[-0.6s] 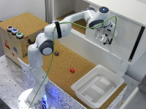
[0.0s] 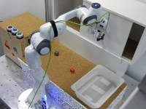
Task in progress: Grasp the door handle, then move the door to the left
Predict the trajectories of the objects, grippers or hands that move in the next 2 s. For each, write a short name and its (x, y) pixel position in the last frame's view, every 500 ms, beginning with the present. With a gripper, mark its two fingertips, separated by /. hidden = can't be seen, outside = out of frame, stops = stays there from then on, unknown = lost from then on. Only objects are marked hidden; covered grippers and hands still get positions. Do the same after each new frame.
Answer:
white sliding cabinet door: (104, 28) (98, 25) (94, 23) (89, 21) (86, 20)
gripper: (101, 32)/(99, 31) (95, 28)/(92, 28) (90, 26)/(88, 25) (86, 24)/(84, 23) (83, 23)/(81, 22)

